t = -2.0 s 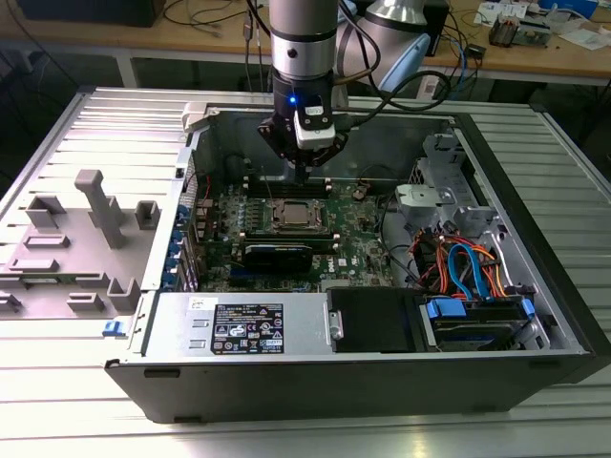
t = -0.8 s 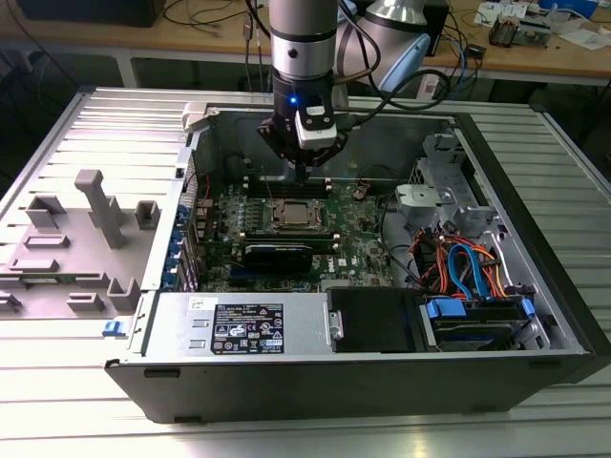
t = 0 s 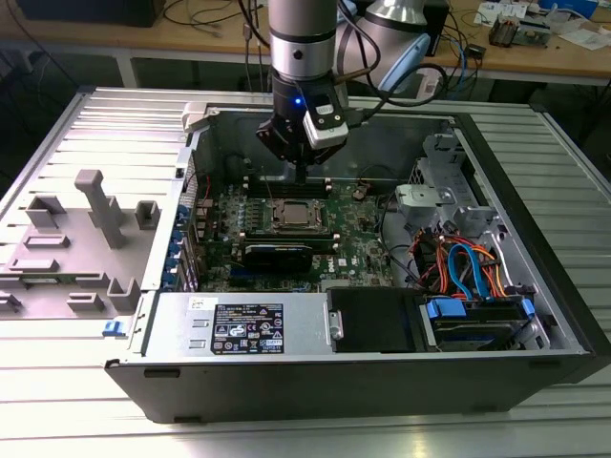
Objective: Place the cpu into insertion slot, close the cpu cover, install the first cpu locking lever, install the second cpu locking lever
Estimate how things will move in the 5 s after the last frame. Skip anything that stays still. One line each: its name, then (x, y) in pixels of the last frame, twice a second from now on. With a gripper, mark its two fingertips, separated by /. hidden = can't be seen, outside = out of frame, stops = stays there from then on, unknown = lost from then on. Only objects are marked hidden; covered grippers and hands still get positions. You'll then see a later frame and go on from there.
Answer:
gripper: (302, 181)/(301, 181) (300, 180)/(300, 180) (297, 180)/(296, 180) (295, 180)/(295, 180) (295, 180)/(295, 180) (295, 180)/(294, 180) (295, 180)/(294, 180) (286, 180)/(285, 180) (278, 180)/(277, 180) (270, 180)/(269, 180) (265, 180)/(264, 180)

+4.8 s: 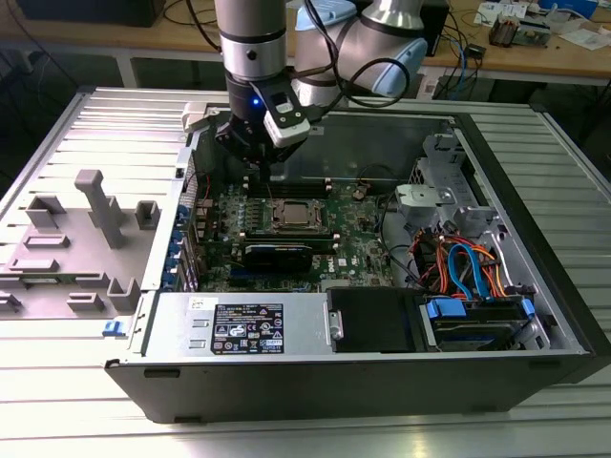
metal cpu locking lever: (267, 185) (267, 185) (267, 185) (267, 185) (267, 185) (267, 185) (268, 185) (272, 185) (277, 186) (281, 186) (282, 187)
gripper: (267, 180)/(266, 180) (262, 180)/(261, 180) (259, 181)/(258, 181) (258, 180)/(257, 180) (257, 180)/(256, 180) (257, 176)/(256, 176) (259, 174)/(258, 174) (267, 175)/(266, 175) (274, 176)/(274, 176) (282, 178)/(281, 178) (286, 179)/(285, 179)

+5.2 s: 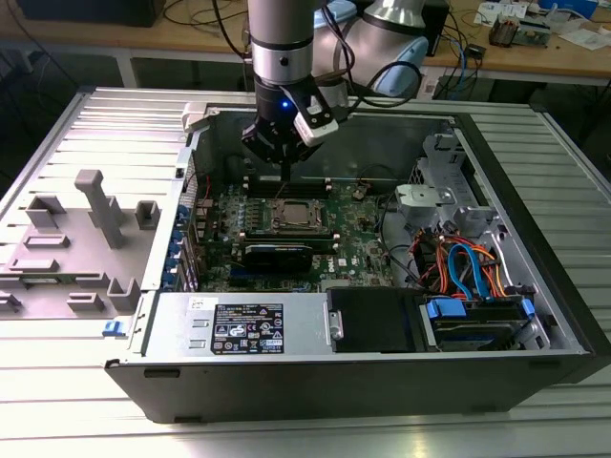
metal cpu locking lever: (283, 187) (282, 187) (281, 186) (280, 186) (280, 185) (277, 185) (275, 185) (273, 185) stops
gripper: (286, 179)/(285, 179) (281, 179)/(281, 179) (280, 173)/(280, 173) (281, 167)/(280, 167) (296, 168)/(295, 168) (298, 172)/(298, 172) (288, 172)/(287, 172) (281, 172)/(281, 172) (275, 172)/(274, 172) (270, 172)/(270, 172) (267, 173)/(266, 173)

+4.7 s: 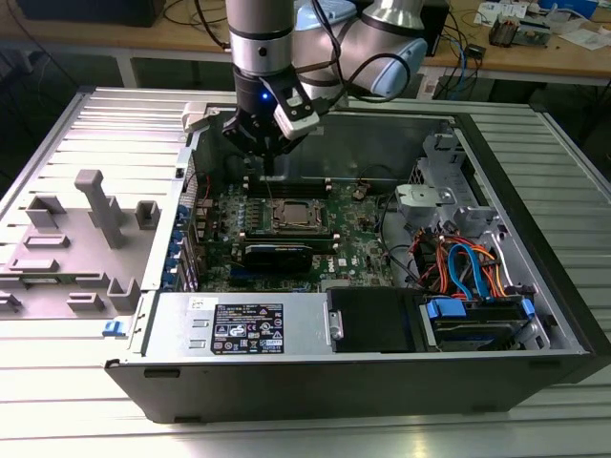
gripper: (269, 173)/(269, 173) (267, 173)/(266, 173) (270, 175)/(269, 175) (276, 177)/(275, 177) (276, 181)/(276, 181) (276, 186)/(276, 186) (276, 189)/(275, 189) (277, 194)/(276, 194) (277, 201)/(277, 201) (277, 208)/(277, 208) (277, 210)/(277, 210)

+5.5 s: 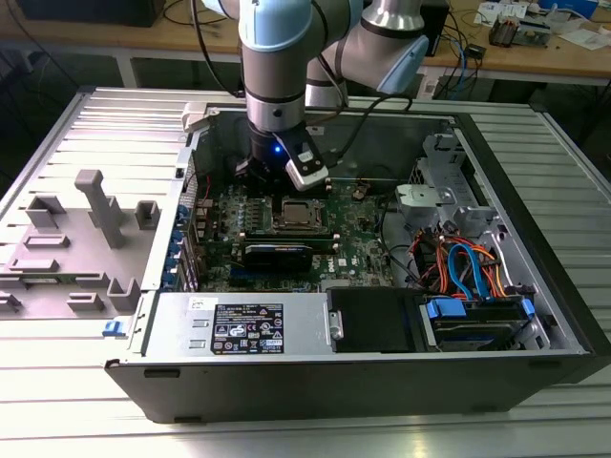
gripper: (278, 208)/(277, 208) (278, 209)/(277, 209) (278, 206)/(277, 206) (278, 204)/(277, 204) (278, 205)/(277, 205) (278, 206)/(277, 206) (278, 206)/(277, 206) (278, 204)/(277, 204) (278, 202)/(277, 202) (278, 197)/(277, 197) (278, 194)/(277, 194)

